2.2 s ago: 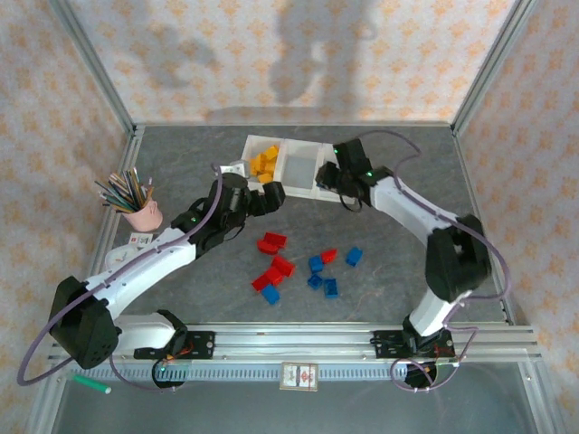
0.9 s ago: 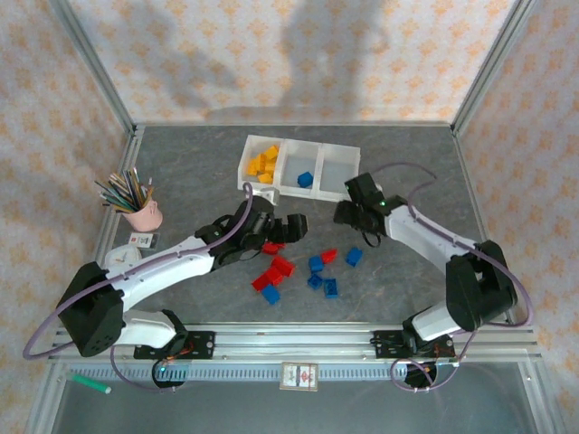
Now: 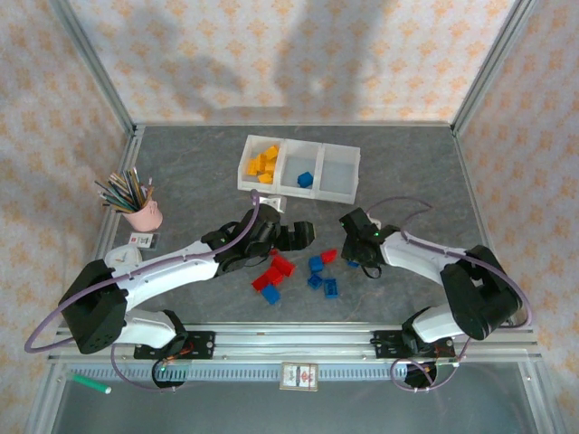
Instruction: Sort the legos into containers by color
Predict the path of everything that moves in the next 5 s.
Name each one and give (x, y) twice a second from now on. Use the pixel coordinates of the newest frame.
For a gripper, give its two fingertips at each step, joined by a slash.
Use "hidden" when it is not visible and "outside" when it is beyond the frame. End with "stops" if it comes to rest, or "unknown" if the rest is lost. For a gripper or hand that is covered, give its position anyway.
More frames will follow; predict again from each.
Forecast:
blue lego brick: (355, 258) (342, 227) hidden (300, 162) (305, 163) (306, 164) (306, 164) (306, 164) hidden hidden hidden
blue lego brick: (316, 264) (316, 264) (316, 264) (316, 264) (316, 264) (316, 264) hidden hidden hidden hidden (292, 162)
robot's left gripper: (282, 230)/(310, 229) (272, 222)/(301, 219) (240, 201)/(269, 193) (237, 202)/(266, 192) (246, 209)/(273, 201) (259, 239)/(286, 234) (254, 241)/(281, 235) (250, 239)/(276, 232) (238, 228)/(266, 219) (222, 211)/(249, 198) (226, 204)/(253, 193)
robot's right gripper: (350, 252)/(361, 256) (340, 222)/(348, 224) (300, 163)/(309, 164) (286, 149)/(302, 151) (304, 182)/(325, 184) (311, 242)/(335, 243) (307, 262)/(325, 262) (308, 262)/(317, 262) (298, 220)/(307, 220) (291, 165)/(299, 166) (290, 159)/(307, 160)

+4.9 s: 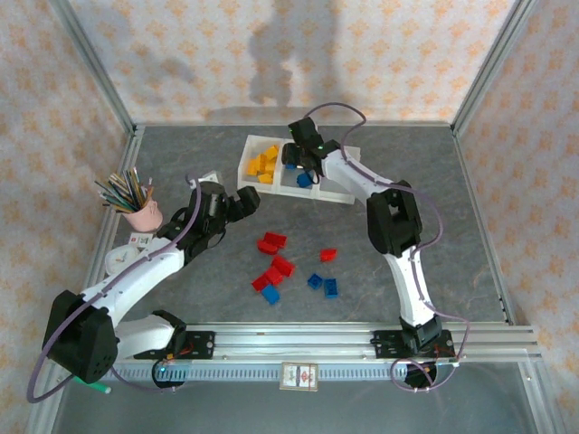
blue lego brick: (330, 288) (330, 288) (331, 289) (331, 289) hidden hidden hidden (291, 176) stops
robot's left gripper: (225, 205)/(252, 193) (241, 210)/(268, 202) (257, 237)/(284, 232) (257, 248)/(283, 242) (254, 247)/(280, 241) (242, 237)/(268, 229) (225, 222)/(252, 210) (223, 216)/(250, 204) (238, 226)/(264, 217) (248, 246)/(274, 239) (247, 247)/(273, 239)
robot's right gripper: (288, 156)/(303, 157) (304, 190)/(327, 191) (323, 255)/(348, 255) (327, 287)/(348, 287) (331, 287)/(340, 287) (318, 244)/(326, 244) (294, 179)/(302, 180) (285, 167)/(302, 167) (302, 215)/(324, 213) (310, 269)/(335, 266) (309, 274)/(330, 275)

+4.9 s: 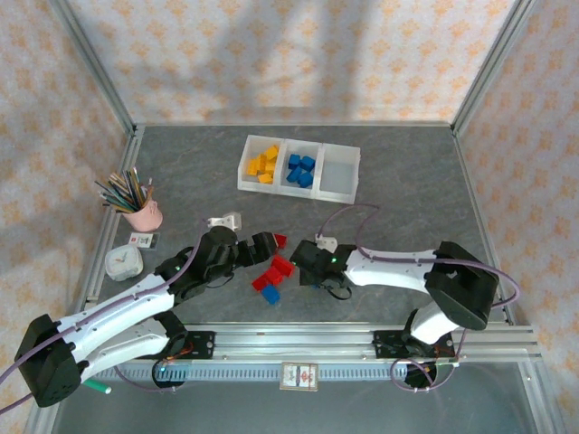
blue lego brick: (315, 280) hidden hidden hidden hidden hidden (290, 168) stops
robot's left gripper: (247, 247)/(273, 239) (247, 247)/(273, 239) (247, 247)/(272, 239) (231, 224)/(257, 213) (227, 209)/(253, 198) (227, 206)/(253, 194) (228, 215)/(253, 205) (216, 245)/(241, 233) (212, 251)/(236, 237) (211, 253)/(235, 239) (213, 243)/(237, 229)
robot's right gripper: (309, 275)/(331, 276) (309, 275)/(323, 277) (311, 273)/(319, 274) (293, 202)/(303, 203) (293, 168)/(302, 169) (283, 164)/(298, 164) (281, 210)/(301, 206) (271, 277)/(292, 267) (265, 297)/(283, 287) (268, 295)/(277, 289) (270, 256)/(279, 253)

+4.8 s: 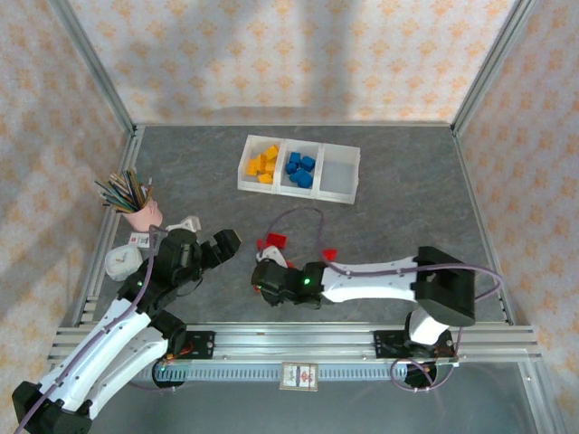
red lego brick: (327, 255) (327, 255) (327, 255) (327, 255) (327, 255) hidden hidden hidden hidden hidden (341, 183)
robot's left gripper: (212, 251)/(235, 237) (217, 223)/(241, 209) (226, 201)/(251, 188) (227, 198)/(252, 185) (236, 205)/(260, 195) (255, 231)/(280, 224) (255, 235)/(280, 228) (256, 235)/(281, 228) (256, 230)/(282, 223) (256, 205)/(283, 196) (254, 198)/(280, 188)
robot's right gripper: (267, 286)/(276, 281) (278, 203)/(288, 202) (289, 167)/(298, 167) (287, 164)/(303, 165) (316, 193)/(337, 196) (327, 244)/(352, 245) (317, 256)/(340, 255) (320, 252)/(337, 251) (320, 232)/(335, 232) (331, 170)/(346, 172) (328, 165)/(346, 167)

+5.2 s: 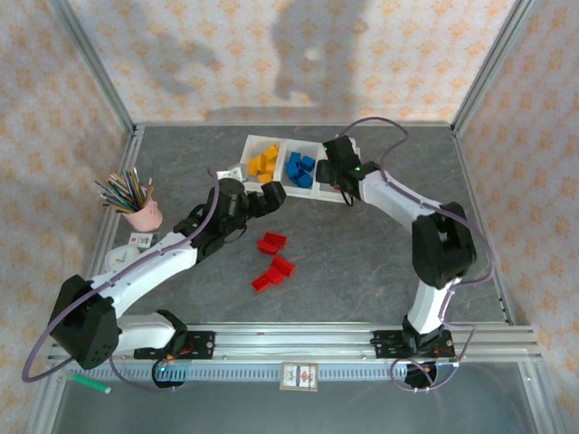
red lego brick: (268, 247) (268, 247) (267, 247) (266, 246) hidden hidden hidden hidden hidden hidden (329, 177)
robot's left gripper: (253, 196)/(280, 187) (227, 218)/(253, 207) (209, 238)/(234, 224) (203, 242)/(229, 227) (199, 242)/(224, 227) (197, 243)/(223, 227) (204, 233)/(230, 219) (233, 215)/(260, 206) (240, 207)/(267, 198) (232, 208)/(258, 199) (215, 229)/(241, 216)
robot's right gripper: (324, 171)/(344, 173) (286, 220)/(307, 215) (268, 252)/(286, 243) (263, 255)/(280, 248) (256, 249)/(268, 243) (258, 247)/(264, 244) (266, 222)/(272, 221) (326, 178)/(332, 179) (327, 167)/(338, 169) (314, 187)/(329, 188) (280, 234)/(300, 228)

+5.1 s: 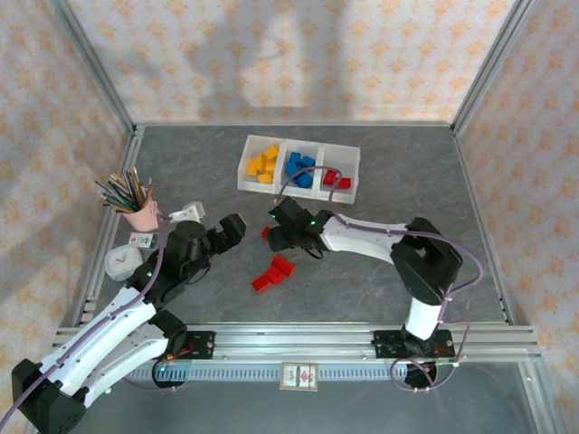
red lego brick: (272, 235) hidden (275, 237) (284, 223) hidden (340, 168) (341, 168) (341, 168) (341, 168) (341, 168) hidden
red lego brick: (283, 265) (283, 265) (283, 265) (283, 265) (283, 265) (283, 265) (283, 265) (283, 265) (283, 265) (292, 248) (315, 207)
robot's left gripper: (213, 231)/(239, 219) (207, 237)/(232, 223) (208, 239)/(233, 225) (219, 231)/(246, 219) (241, 212)/(267, 202) (240, 207)/(267, 198) (224, 221)/(250, 211) (213, 238)/(238, 226) (211, 240)/(236, 227) (211, 241)/(237, 228) (220, 236)/(246, 224)
robot's right gripper: (276, 238)/(296, 231) (265, 237)/(283, 229) (270, 231)/(279, 228) (300, 191)/(310, 191) (332, 165)/(341, 167) (330, 166)/(345, 168) (293, 214)/(313, 211) (274, 257)/(294, 250) (273, 260)/(286, 255) (279, 257)/(285, 255) (303, 216)/(309, 216)

